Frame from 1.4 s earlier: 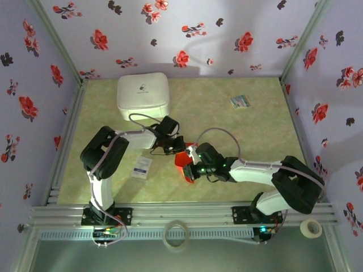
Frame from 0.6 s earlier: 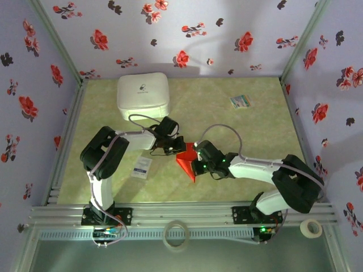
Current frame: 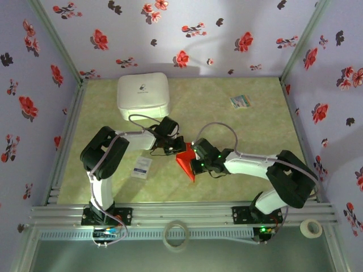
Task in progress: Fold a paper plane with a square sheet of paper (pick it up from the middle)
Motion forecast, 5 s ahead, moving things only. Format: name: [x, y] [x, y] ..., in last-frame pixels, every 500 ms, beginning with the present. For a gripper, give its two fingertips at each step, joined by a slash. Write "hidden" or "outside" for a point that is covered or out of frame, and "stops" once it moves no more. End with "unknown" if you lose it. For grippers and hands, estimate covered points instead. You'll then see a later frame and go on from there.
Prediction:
robot's left gripper: [185, 151]/[186, 150] [185, 151]/[186, 150] [185, 151]/[186, 150] [185, 151]/[186, 150] [185, 151]/[185, 151] [185, 151]/[185, 151] [185, 151]/[185, 151] [183, 150]/[184, 150] [178, 148]/[178, 148] [183, 157]/[183, 157] [183, 160]/[183, 160]

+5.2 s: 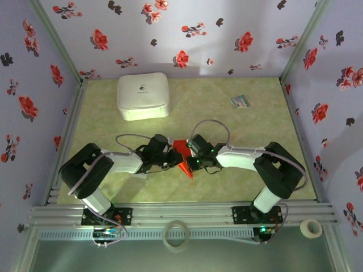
robot's right gripper: [191, 164]/[191, 164] [191, 164]/[191, 164] [191, 158]/[198, 157] [183, 172]/[184, 172] [184, 172]/[184, 172] [186, 173]/[186, 173] [181, 174]/[181, 174] [186, 175]/[187, 175] stops

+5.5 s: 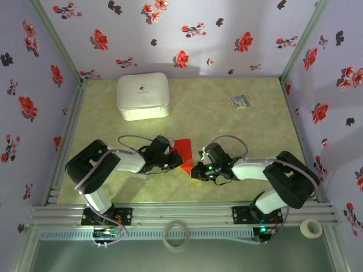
robot's left gripper: [183, 163]/[183, 163] [183, 163]/[183, 163] [183, 163]/[183, 163] [187, 161]/[187, 161] [187, 166]/[187, 166] [178, 161]/[178, 161] [168, 159]/[168, 159] [177, 159]/[177, 159] [180, 162]/[180, 162] stops
robot's right gripper: [191, 176]/[192, 176] [187, 167]/[187, 167] [191, 172]/[191, 172] [191, 172]/[192, 172] [192, 172]/[192, 172] [192, 172]/[192, 172] [191, 171]/[192, 171] [191, 171]/[192, 171] [190, 170]/[190, 170] [186, 170]/[186, 170] [193, 176]/[193, 176]

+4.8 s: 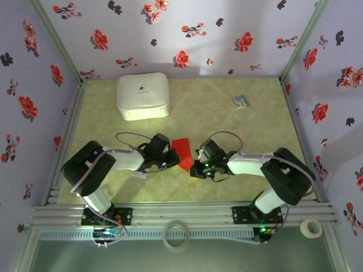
robot's left gripper: [179, 162]/[179, 162] [180, 161]/[180, 161] [179, 162]/[181, 161] [167, 157]/[173, 154] [171, 160]/[175, 156] [173, 157]/[178, 154] [174, 156]/[178, 153] [178, 153]/[181, 150] stops
robot's right gripper: [191, 175]/[191, 175] [198, 173]/[199, 173] [198, 166]/[204, 167] [191, 159]/[197, 160] [192, 160]/[197, 161] [192, 160]/[197, 161] [194, 158]/[200, 160] [193, 168]/[200, 165] [189, 169]/[195, 163] [188, 166]/[194, 161] [188, 165]/[192, 162]

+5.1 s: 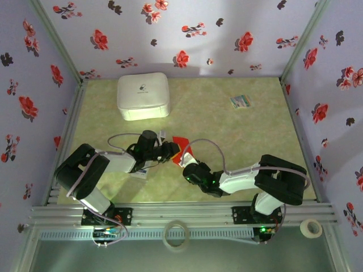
robot's left gripper: [179, 152]/[181, 150] [179, 152]/[181, 150] [179, 152]/[181, 150] [173, 148]/[177, 145] [168, 150]/[173, 146] [170, 152]/[173, 150] [177, 153]/[178, 152] [177, 156]/[177, 156] [177, 156]/[177, 156] [177, 156]/[178, 155] [181, 148]/[182, 148]

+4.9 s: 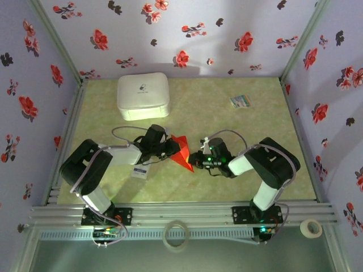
robot's right gripper: [187, 160]/[187, 160] [187, 160]/[187, 160] [187, 160]/[187, 160] [187, 160]/[187, 160] [186, 160]/[187, 160] [186, 161]/[189, 163] [188, 163]/[190, 164] [189, 165]/[191, 166] [190, 167]/[191, 167] [191, 167]/[192, 167] [193, 169]/[193, 169]

